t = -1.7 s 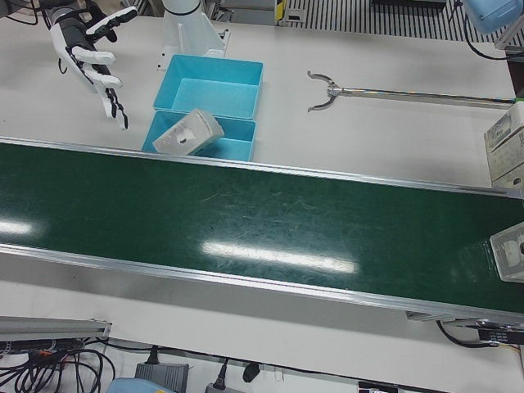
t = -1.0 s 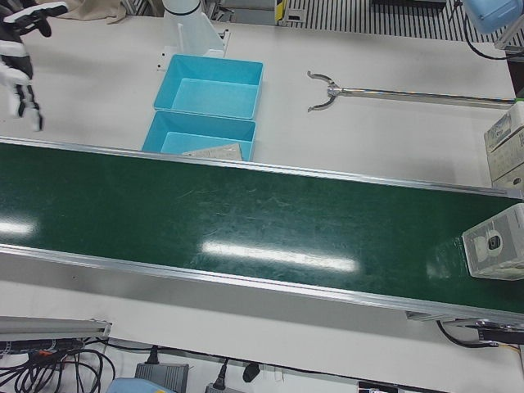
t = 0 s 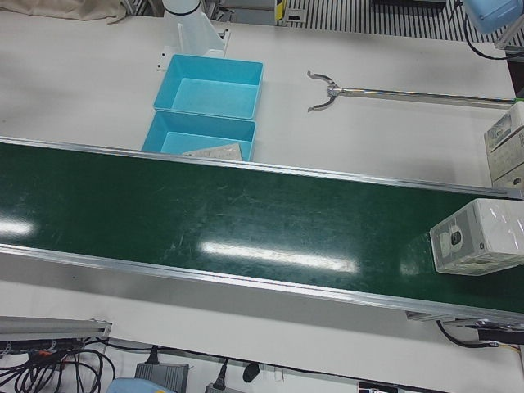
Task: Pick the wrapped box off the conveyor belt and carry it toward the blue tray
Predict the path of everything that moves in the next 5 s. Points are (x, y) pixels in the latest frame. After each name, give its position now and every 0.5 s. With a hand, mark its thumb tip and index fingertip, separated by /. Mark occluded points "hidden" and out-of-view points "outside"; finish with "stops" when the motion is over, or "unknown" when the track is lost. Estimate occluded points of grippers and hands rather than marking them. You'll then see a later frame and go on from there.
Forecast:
white plastic-wrapped box: (476, 237) (461, 234) (447, 232) (432, 230) (407, 227) (381, 224) (363, 222) (346, 220) (330, 218) (305, 215) (280, 212)

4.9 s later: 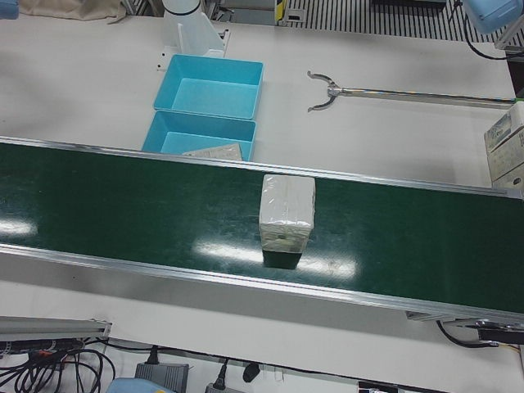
white plastic-wrapped box: (287, 213) (266, 211) (246, 209) (225, 206) (213, 205) (195, 203) (173, 200) (152, 198) (134, 195) (116, 193) (99, 191)

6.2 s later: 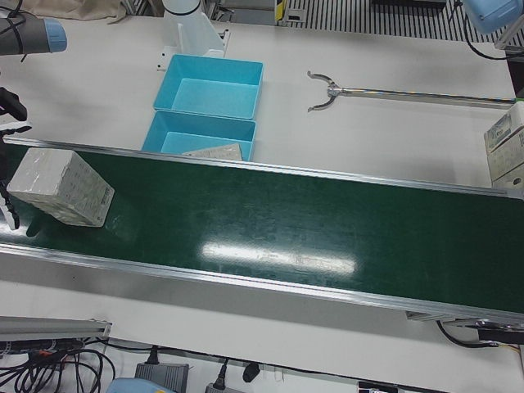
white plastic-wrapped box: (61, 187) (43, 184) (27, 182) (20, 174) (25, 135) (31, 95) (74, 75) (120, 57) (150, 46) (165, 43) (177, 53)
white plastic-wrapped box: hidden hidden hidden hidden hidden hidden hidden (522, 250) (516, 249) (503, 246) (487, 244)
five-fingered robot hand: (30, 127)/(10, 209) (23, 135)/(4, 212) (18, 141)/(0, 214) (19, 133)/(2, 206) (10, 94)/(5, 164) (0, 56)/(7, 123) (44, 40)/(62, 94) (91, 26)/(120, 65) (123, 17)/(157, 49) (139, 15)/(173, 45) (148, 10)/(186, 43)

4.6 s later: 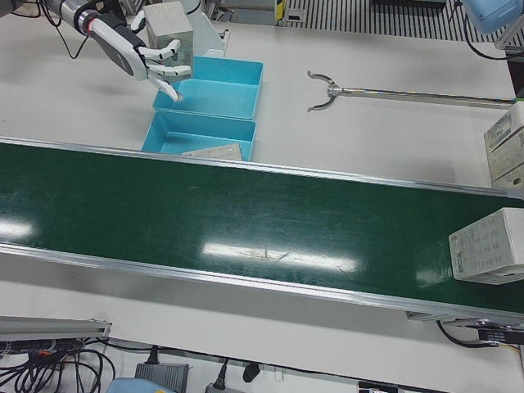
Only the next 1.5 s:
white plastic-wrapped box: (169, 42) (180, 58) (191, 73) (191, 74)
white plastic-wrapped box: (499, 246) (482, 243) (465, 241) (441, 237)
five-fingered robot hand: (144, 14)/(178, 43) (150, 8)/(189, 42) (155, 3)/(201, 41) outside

